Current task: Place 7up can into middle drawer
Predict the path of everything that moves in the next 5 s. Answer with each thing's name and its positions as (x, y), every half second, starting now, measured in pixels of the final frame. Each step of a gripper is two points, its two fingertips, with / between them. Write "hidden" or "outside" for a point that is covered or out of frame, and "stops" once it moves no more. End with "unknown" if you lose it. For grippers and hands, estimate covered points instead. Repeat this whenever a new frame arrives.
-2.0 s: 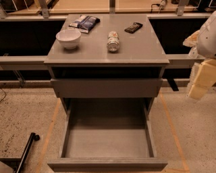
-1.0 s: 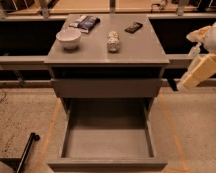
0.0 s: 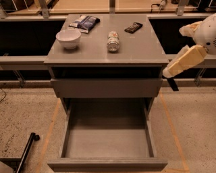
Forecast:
7up can: (113, 41) (113, 41) (113, 41) (113, 41) (113, 41) (113, 41) (113, 41) (113, 41) (113, 41) (113, 40) (111, 38)
robot gripper: (165, 74)/(181, 31) (153, 69)/(170, 31) (141, 64)/(159, 32) (130, 60)/(150, 32) (122, 58)/(143, 34) (114, 55)/(137, 36) (110, 56)/(133, 37) (106, 53)/(127, 36) (102, 49)/(122, 35) (99, 46)/(118, 35) (101, 44)/(115, 36)

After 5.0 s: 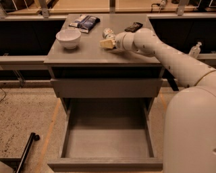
7up can: (111, 38) (109, 33) (109, 30) (116, 35) (125, 47) (129, 57) (131, 60) (125, 66) (121, 78) (121, 96) (122, 103)
robot gripper: (101, 44)/(115, 36) (102, 41)/(114, 32) (103, 38)/(116, 29) (111, 44)/(123, 33) (122, 56)/(133, 44) (128, 65)/(137, 53) (131, 69)/(140, 56) (126, 75)/(134, 61) (124, 87)/(130, 71) (124, 105)/(130, 88) (124, 113)/(131, 96)

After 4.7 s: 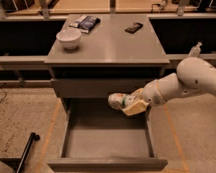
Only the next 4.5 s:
7up can: (122, 102) (122, 104) (120, 105) (116, 107) (110, 114) (105, 120) (103, 125) (104, 130) (106, 135) (108, 139)
robot gripper: (124, 111)/(131, 95) (124, 113)/(131, 97) (122, 115)/(129, 98) (118, 117)/(124, 102) (112, 123)/(118, 108) (107, 129)/(113, 116) (106, 133)/(112, 120) (107, 137)/(112, 125) (108, 142)/(114, 130) (109, 146)/(115, 135)

